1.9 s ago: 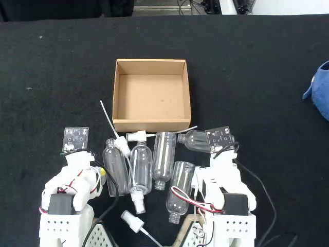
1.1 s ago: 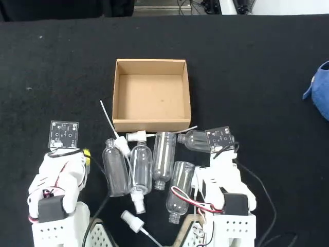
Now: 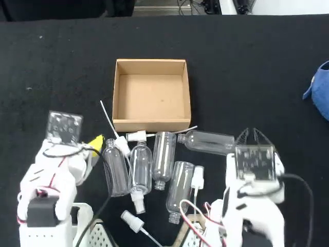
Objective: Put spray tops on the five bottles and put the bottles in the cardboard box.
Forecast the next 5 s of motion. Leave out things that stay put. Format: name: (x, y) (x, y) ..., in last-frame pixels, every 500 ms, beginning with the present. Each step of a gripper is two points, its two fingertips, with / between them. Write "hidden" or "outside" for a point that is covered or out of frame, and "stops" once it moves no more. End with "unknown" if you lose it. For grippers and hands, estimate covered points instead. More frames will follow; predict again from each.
clear plastic bottle: (116, 169) (115, 169) (115, 170) hidden hidden hidden (32, 171) (30, 177) (32, 178) (30, 178) (29, 179)
left gripper: (88, 141)/(102, 135) (95, 152)/(113, 149) (102, 163)/(123, 163) (92, 167)/(114, 168) (70, 166)/(93, 167) (45, 164)/(67, 173) (24, 164)/(44, 182) (22, 171)/(41, 191) (28, 169)/(51, 184) (25, 169)/(45, 186) (24, 169)/(43, 186)
right gripper: (248, 128)/(254, 128) (240, 131)/(246, 130) (232, 134)/(239, 132) (229, 134)/(235, 132) stops

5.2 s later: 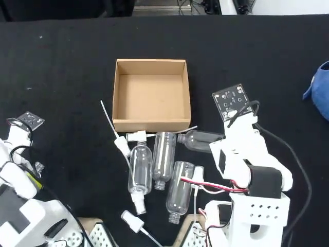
clear plastic bottle: (29, 179) (31, 167) (32, 157) hidden hidden hidden hidden hidden hidden hidden hidden
white spray top: (136, 193) (136, 193) (136, 193) (136, 193) (136, 193) (136, 193) (136, 194) (135, 194) (134, 195) (126, 198) (120, 199)
white spray top: (139, 227) (139, 227) (139, 227) (139, 227) (139, 227) (139, 227) (139, 227) (139, 227) (138, 228) (134, 232) (131, 235)
left gripper: (24, 169)/(42, 186) (23, 155)/(45, 161) (23, 143)/(47, 140) outside outside outside outside outside outside outside outside
right gripper: (227, 134)/(233, 132) (208, 142)/(214, 139) (182, 153)/(188, 148) (135, 175)/(139, 167) (117, 166)/(125, 155) (114, 152)/(128, 142) (116, 148)/(129, 139) (117, 149)/(128, 141) (116, 150)/(126, 144) (107, 155)/(116, 148) (111, 155)/(120, 149)

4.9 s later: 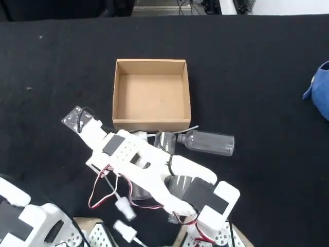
white spray top: hidden hidden hidden hidden hidden (257, 157) (257, 157) (257, 157) (257, 157) (255, 172) (256, 171)
white spray top: (131, 236) (133, 233) (135, 231) stops
left gripper: outside outside outside (56, 98)/(79, 91) (56, 100)/(79, 92) (56, 102)/(79, 93) (56, 103)/(79, 94) stops
right gripper: (100, 159)/(108, 152) (155, 140)/(164, 136) (210, 121)/(220, 120) (255, 109)/(266, 111) (262, 125)/(273, 129) (269, 141)/(280, 147) (264, 154)/(272, 153) (250, 165)/(253, 151) (249, 166)/(253, 152) (253, 158)/(261, 147) (256, 161)/(263, 148)

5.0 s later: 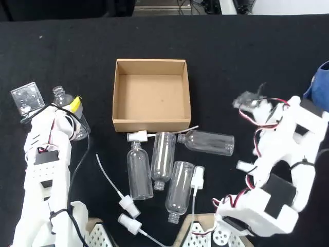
clear plastic bottle: (70, 114) (70, 114) (70, 114) (70, 114) (70, 114) (78, 113) (73, 93) (109, 95) (126, 109) stops
white spray top: (256, 171) (256, 171) (264, 171) hidden hidden (270, 113) (207, 51) (180, 26) (127, 39) (114, 47) (129, 86)
left gripper: (58, 105)/(80, 97) (58, 105)/(80, 97) (58, 105)/(80, 97) (58, 105)/(80, 97) (58, 105)/(80, 97) (65, 102)/(87, 96) (59, 81)/(85, 76) (95, 79)/(126, 83) (114, 91)/(143, 108) (114, 93)/(143, 109) (115, 93)/(148, 103)
right gripper: (256, 161)/(263, 148) (250, 174)/(255, 162) (261, 166)/(268, 160) (270, 156)/(280, 157) (272, 154)/(282, 156) (267, 111)/(280, 111) (197, 41)/(218, 42) (168, 19)/(195, 19) (112, 36)/(139, 24) (97, 44)/(120, 32) (115, 83)/(138, 72)

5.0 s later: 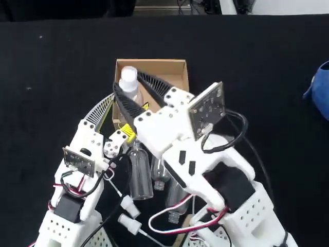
clear plastic bottle: (129, 109) (129, 110) (128, 106) (124, 95) (121, 84) (124, 85) (128, 84) (123, 82) (115, 79) (111, 78) (111, 78)
white spray top: (129, 86) (131, 95) (129, 91) (124, 76) (119, 62) (123, 62) (127, 60) (122, 58) (114, 56) (108, 55) (108, 55)
cardboard box: (152, 95) (152, 95) (152, 95) (152, 95) (152, 95) (154, 96) (158, 97) stops
left gripper: (115, 93)/(148, 103) (116, 93)/(148, 104) (115, 90)/(146, 100) (111, 77)/(142, 86) (107, 65)/(138, 71) (111, 65)/(140, 72) (115, 62)/(144, 70) (110, 61)/(140, 68) (102, 60)/(131, 65) (97, 59)/(126, 64) (97, 59)/(126, 64)
right gripper: (115, 83)/(138, 72) (138, 83)/(159, 67) (174, 77)/(191, 68) (182, 91)/(197, 85) (190, 104)/(204, 102) (186, 106)/(197, 104) (187, 100)/(196, 97) (190, 96)/(199, 93) (167, 106)/(177, 103) (158, 111)/(168, 107) (169, 108)/(178, 105)

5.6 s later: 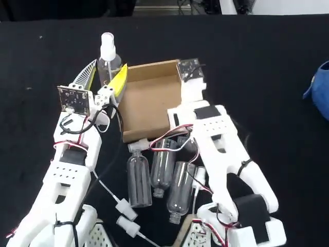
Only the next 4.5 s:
clear plastic bottle: (111, 78) (111, 78) (120, 80) (129, 70) (127, 71) (124, 74) (131, 85) (125, 89) (116, 95) (118, 74)
white spray top: (108, 55) (108, 55) (118, 57) (129, 45) (124, 46) (119, 49) (130, 61) (122, 66) (112, 74) (114, 52)
cardboard box: (155, 100) (157, 102) (158, 102) (158, 102) (158, 101) (157, 101) (158, 101) (155, 101) (147, 102) (148, 102)
left gripper: (97, 59)/(126, 64) (97, 59)/(126, 64) (107, 61)/(136, 66) (118, 51)/(145, 58) (114, 54)/(141, 57) (111, 57)/(137, 60) (120, 69)/(144, 74) (114, 73)/(138, 76) (104, 80)/(129, 81) (105, 59)/(130, 59)
right gripper: (182, 105)/(191, 103) (186, 106)/(195, 104) (207, 103)/(215, 102) (215, 104)/(224, 104) (217, 103)/(226, 104) (222, 103)/(230, 104) (222, 101)/(231, 103) (204, 101)/(213, 101) (194, 107)/(203, 107) (197, 110)/(206, 109)

